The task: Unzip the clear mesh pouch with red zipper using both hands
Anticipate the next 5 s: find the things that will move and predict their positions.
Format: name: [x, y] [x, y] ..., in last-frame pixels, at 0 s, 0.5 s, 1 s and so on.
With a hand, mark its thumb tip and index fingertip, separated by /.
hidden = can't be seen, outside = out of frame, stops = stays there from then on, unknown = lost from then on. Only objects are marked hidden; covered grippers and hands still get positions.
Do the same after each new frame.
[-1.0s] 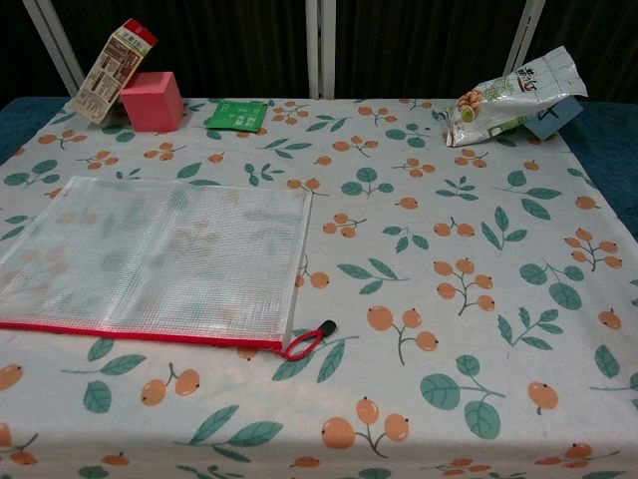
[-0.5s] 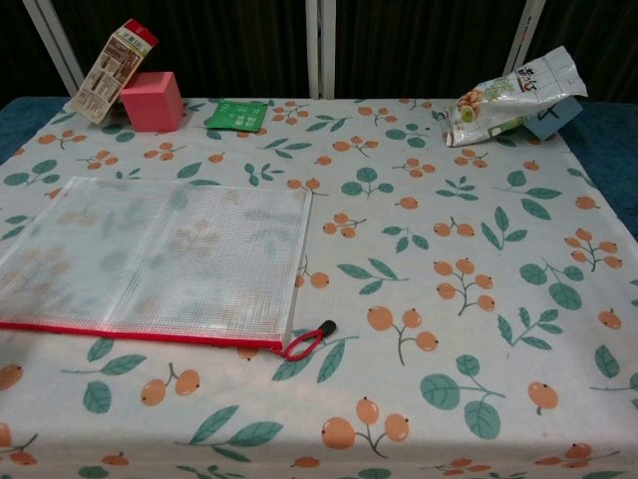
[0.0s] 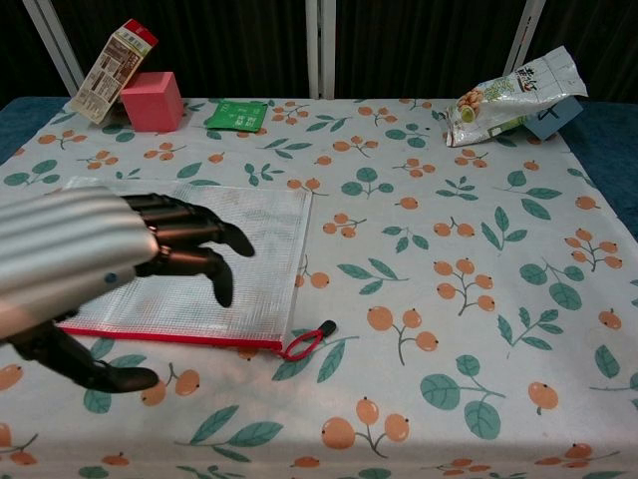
clear mesh pouch with red zipper: [158, 260] [158, 260] [158, 260] [158, 260] [158, 260] [158, 260] [158, 260] [155, 258] [128, 235] [109, 223] [103, 216]
left robot hand: [157, 378]/[225, 304] [273, 377]/[315, 326] [285, 375]/[320, 334] [296, 388]/[328, 350] [301, 381]/[321, 350] [302, 373]/[309, 352] [305, 367]/[302, 357] [309, 342]/[304, 335] [266, 227]/[257, 218] [219, 174]/[209, 164] [189, 156]/[178, 148]
right robot hand: outside outside outside outside outside outside outside outside outside [442, 138]/[342, 26] [296, 169]/[202, 85]

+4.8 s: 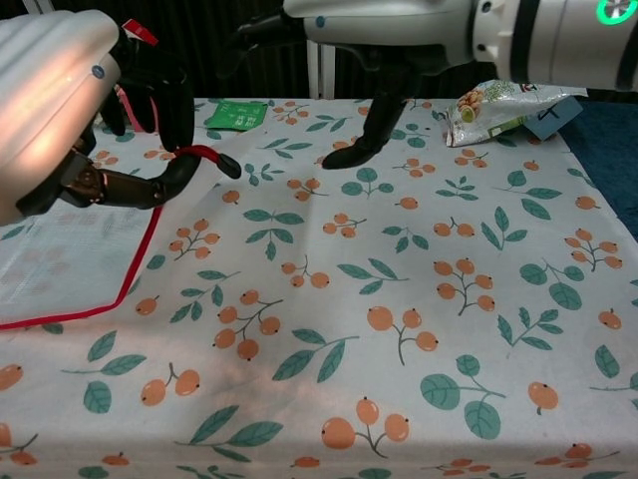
clear mesh pouch with red zipper: [104, 217] [102, 215] [102, 214] [103, 210] [115, 196] [179, 156] [217, 113] [259, 95] [288, 115] [305, 153] [279, 237]
left robot hand: [193, 158]/[182, 151] [182, 153]/[172, 144] [172, 150]/[162, 142] [165, 148]/[156, 140] [157, 143]/[147, 134] [131, 150]/[124, 141] [124, 188]/[117, 179] [117, 252]/[110, 245] [119, 265]/[119, 223] [100, 263]/[101, 198] [16, 215]/[0, 170]
right robot hand: [324, 164]/[222, 76] [254, 177]/[172, 98] [196, 180]/[138, 109] [173, 163]/[140, 110] [164, 130]/[151, 101] [173, 69]/[165, 44] [206, 0]/[201, 0] outside outside [326, 52]/[317, 33] [426, 205]/[355, 137]

